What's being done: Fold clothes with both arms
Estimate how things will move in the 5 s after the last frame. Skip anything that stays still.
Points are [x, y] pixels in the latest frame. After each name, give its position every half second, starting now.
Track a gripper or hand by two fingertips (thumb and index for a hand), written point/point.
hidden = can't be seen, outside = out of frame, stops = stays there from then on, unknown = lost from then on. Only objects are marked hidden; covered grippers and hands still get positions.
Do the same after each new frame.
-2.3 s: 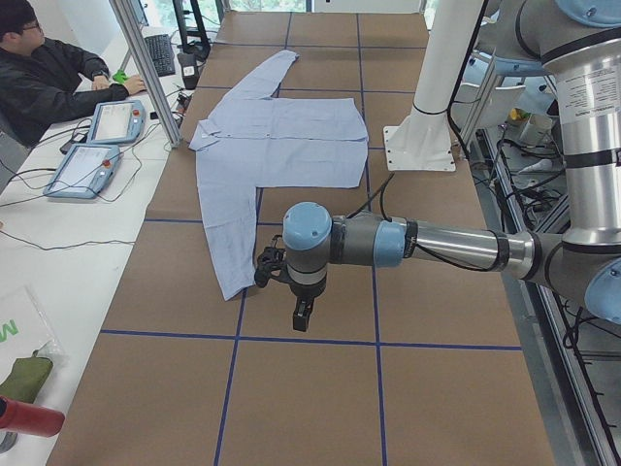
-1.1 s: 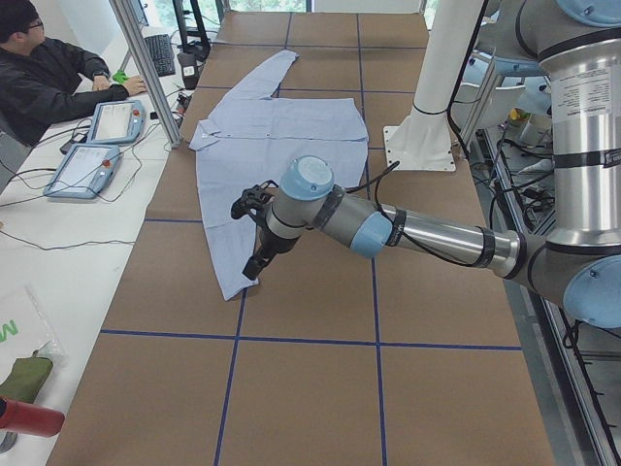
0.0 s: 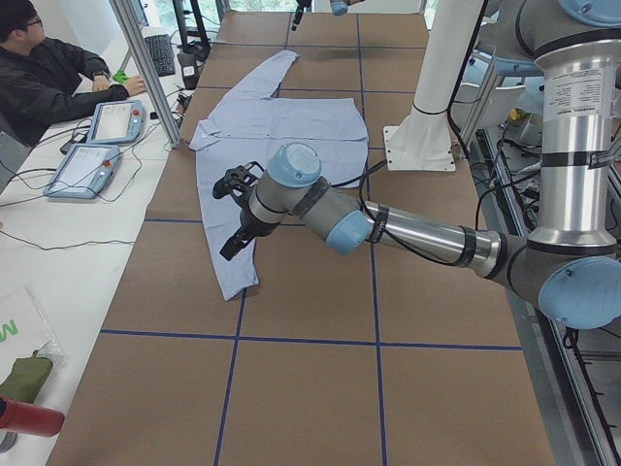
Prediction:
hand on the right: [95, 87]/[104, 89] [112, 66]/[119, 64] [131, 48]/[137, 45] [152, 42]/[161, 39] [156, 41]/[165, 38] stops
robot's right gripper: [294, 33]/[295, 26] [289, 48]/[292, 42] [292, 54]/[294, 49] [292, 57]/[294, 53] [293, 58]/[294, 56] [291, 57]/[291, 57] [265, 58]/[265, 57] [238, 72]/[238, 72] [236, 110]/[237, 110] [238, 130]/[238, 130] [239, 134]/[241, 129]

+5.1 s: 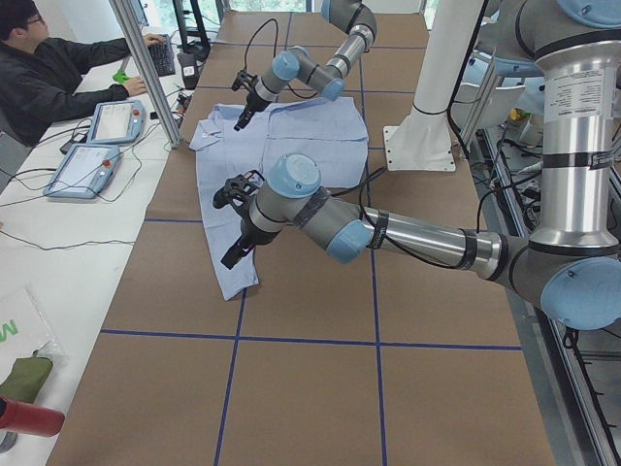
light blue shirt: [265, 163] [265, 163] [265, 163] [265, 163] [265, 163] [265, 163] [265, 162] [269, 157] [274, 150] [277, 146] [278, 145]
hand on the left: [139, 79]/[146, 83] [139, 79]/[146, 83] [139, 79]/[146, 83] [139, 79]/[146, 83] [138, 79]/[146, 82] [87, 64]/[88, 64] [35, 49]/[31, 45] outside outside outside outside
hand on the right: [157, 43]/[166, 41] [157, 43]/[166, 41] [156, 42]/[165, 40] [154, 41]/[162, 39] [151, 40]/[159, 37] [119, 66]/[125, 67] [86, 91]/[91, 96] [84, 99]/[89, 103] [92, 100]/[98, 102] stops
robot's left gripper: [229, 264]/[253, 240] [215, 276]/[241, 254] [218, 279]/[237, 255] [231, 285]/[239, 262] [241, 286]/[243, 267] [242, 291]/[244, 273] [244, 283]/[245, 277] [246, 240]/[246, 240] [239, 149]/[239, 149] [245, 110]/[245, 109] [250, 103]/[250, 102]
robot's right gripper: [236, 130]/[241, 121] [230, 91]/[236, 78] [242, 38]/[243, 27] [255, 21]/[253, 12] [258, 21]/[256, 12] [258, 21]/[256, 12] [258, 21]/[256, 12] [258, 20]/[256, 11] [262, 21]/[260, 12] stops

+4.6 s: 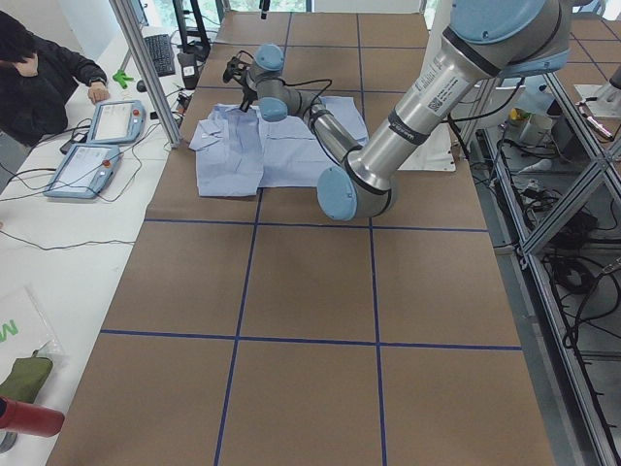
robot's left gripper: [245, 108]/[245, 107] [251, 103]/[251, 102] [267, 102]/[267, 101] [272, 99]/[272, 99] [276, 100]/[279, 89] [281, 106]/[290, 90] [294, 124]/[306, 108] [308, 148]/[319, 130] [341, 168]/[343, 148] [352, 178]/[353, 159] [353, 183]/[353, 165]
robot's right gripper: [264, 21]/[262, 12] [264, 21]/[262, 12] [264, 21]/[262, 12] [265, 21]/[263, 12] [265, 23]/[264, 14] [280, 43]/[281, 34] [307, 70]/[310, 62] [335, 82]/[337, 74] [343, 84]/[346, 76] stops

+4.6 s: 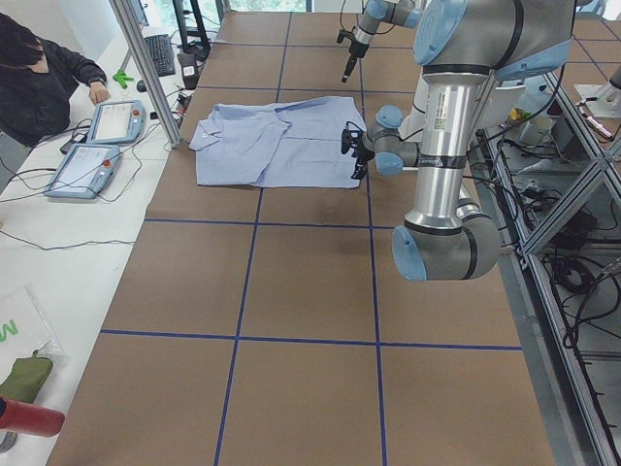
robot's left gripper: [352, 179]/[353, 161] [353, 184]/[353, 165] [352, 187]/[353, 169] [352, 189]/[352, 173] [351, 188]/[351, 177] [351, 183]/[351, 182] [351, 179]/[351, 179] [351, 176]/[351, 175] stops
robot's right gripper: [343, 84]/[346, 76] [343, 84]/[345, 76] [343, 84]/[346, 76] [343, 84]/[346, 76] [343, 84]/[346, 76] [343, 84]/[346, 76] [345, 85]/[347, 78] [346, 89]/[350, 83] [347, 96]/[349, 91] [346, 102]/[348, 97] [347, 102]/[348, 98]

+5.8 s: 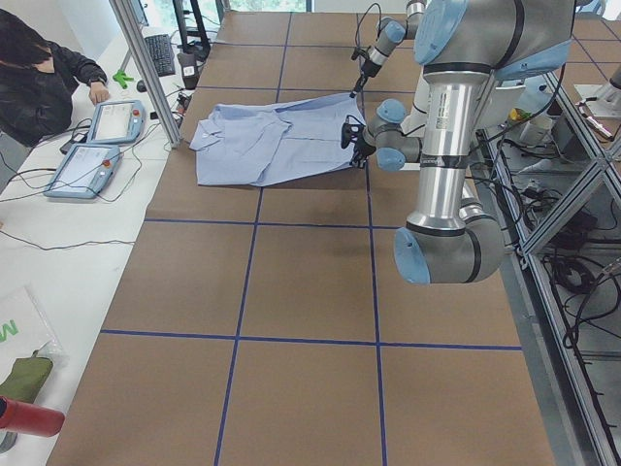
light blue shirt: [278, 141] [292, 141] [295, 146] [290, 153] [284, 155] [278, 155] [275, 156] [272, 157] stops
hand on the left: outside outside outside outside outside [15, 37]/[23, 37] [25, 39]/[35, 40] [38, 41]/[49, 44] [50, 43]/[63, 48] [12, 60]/[23, 53] [6, 62]/[16, 52]
robot's left gripper: [352, 164]/[352, 163] [371, 129]/[371, 129] [365, 126]/[365, 126] [326, 138]/[326, 138] [279, 149]/[279, 149] [252, 173]/[252, 173] [238, 185]/[239, 185] [230, 184]/[230, 184] [229, 184]/[235, 178] [245, 193]/[259, 177] [278, 201]/[289, 184]
robot's right gripper: [351, 98]/[351, 98] [357, 72]/[357, 72] [345, 67]/[345, 67] [301, 83]/[301, 83] [270, 85]/[270, 85] [251, 105]/[251, 105] [244, 104]/[244, 103] [241, 101]/[242, 101] [237, 102]/[242, 97] [236, 97]/[244, 89] [237, 95]/[245, 88]

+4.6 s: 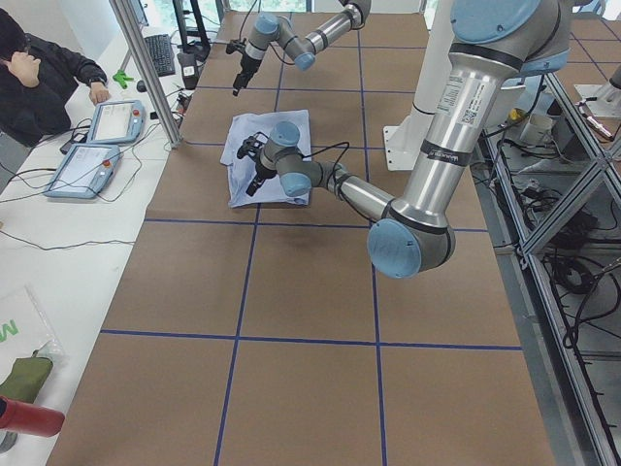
light blue shirt: [268, 158] [268, 158] [268, 158] [267, 158] [264, 160] [260, 165] [248, 166] [236, 165] [227, 169] [223, 173] [224, 173]
robot's left gripper: [250, 194]/[263, 178] [279, 203]/[290, 185] [289, 203]/[298, 188] [299, 198]/[304, 188] [300, 193]/[300, 193] [271, 198]/[271, 198] [218, 191]/[218, 190] [180, 182]/[180, 182] [181, 182]/[195, 170] [187, 186]/[205, 169] [190, 186]/[207, 170]
robot's right gripper: [236, 97]/[244, 89] [237, 95]/[246, 87] [237, 94]/[245, 87] [237, 94]/[245, 87] [237, 94]/[245, 87] [241, 97]/[249, 90] [246, 101]/[254, 95] [251, 105]/[259, 100] [256, 111]/[266, 105] [266, 124]/[278, 118] [265, 136]/[279, 129]

